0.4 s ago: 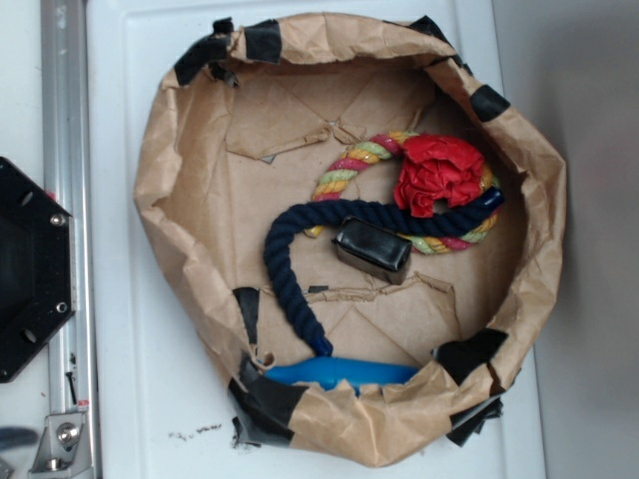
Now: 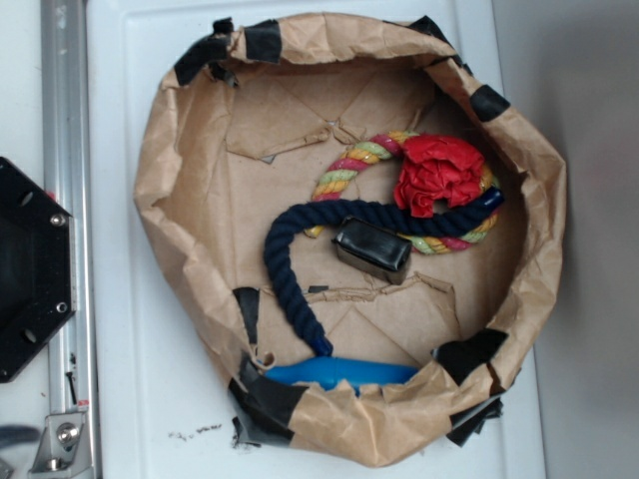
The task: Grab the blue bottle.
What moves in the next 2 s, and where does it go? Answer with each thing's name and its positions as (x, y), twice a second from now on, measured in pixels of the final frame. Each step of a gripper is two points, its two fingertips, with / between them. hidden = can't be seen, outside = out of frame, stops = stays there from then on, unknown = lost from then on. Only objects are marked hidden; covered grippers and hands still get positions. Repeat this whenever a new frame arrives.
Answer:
brown paper bag: (349, 239) (349, 239) (349, 239) (358, 238) (364, 238)
robot's right gripper: outside (242, 165)/(223, 294) (382, 207)/(346, 300) (382, 353)/(307, 425) (398, 380)/(347, 456)

